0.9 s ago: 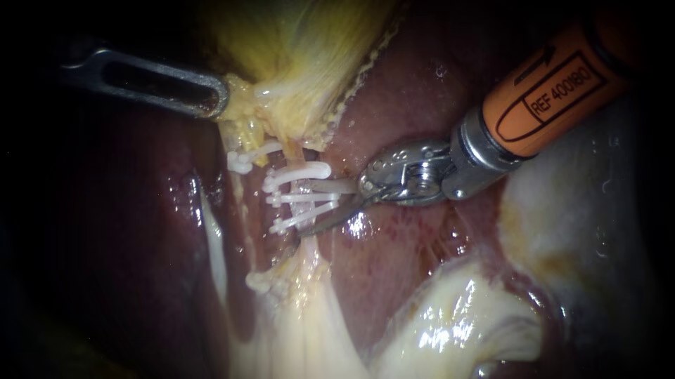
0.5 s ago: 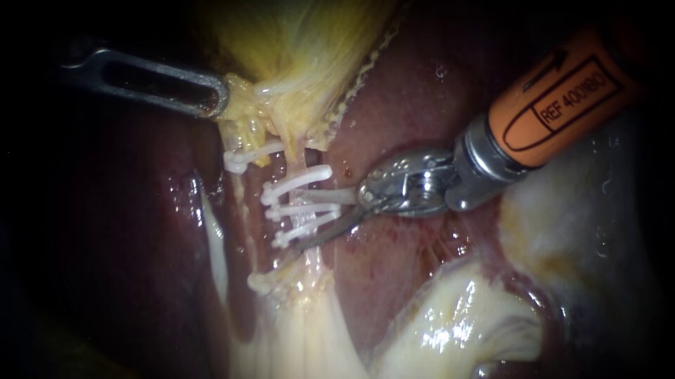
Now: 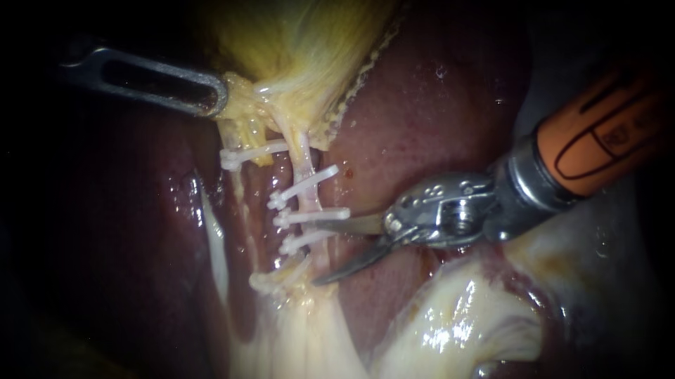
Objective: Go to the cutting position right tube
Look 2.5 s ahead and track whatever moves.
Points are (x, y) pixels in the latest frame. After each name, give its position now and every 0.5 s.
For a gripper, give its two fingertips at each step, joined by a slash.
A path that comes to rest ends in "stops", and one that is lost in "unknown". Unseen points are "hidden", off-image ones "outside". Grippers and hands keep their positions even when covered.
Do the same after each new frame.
pale pink tube: (310, 206) (310, 206) (310, 206) (307, 206) (295, 207) (286, 207)
white surgical clip: (303, 186) (303, 186) (303, 186) (301, 188) (291, 194) (283, 199)
white surgical clip: (311, 216) (311, 216) (310, 216) (309, 217) (301, 226) (294, 233)
white surgical clip: (313, 238) (313, 237) (313, 237) (312, 238) (304, 246) (297, 253)
right gripper: (314, 224)/(312, 282) (329, 196)/(330, 250) (321, 180)/(315, 222) (288, 185)/(281, 218) (267, 196)/(263, 233) (251, 205)/(249, 245)

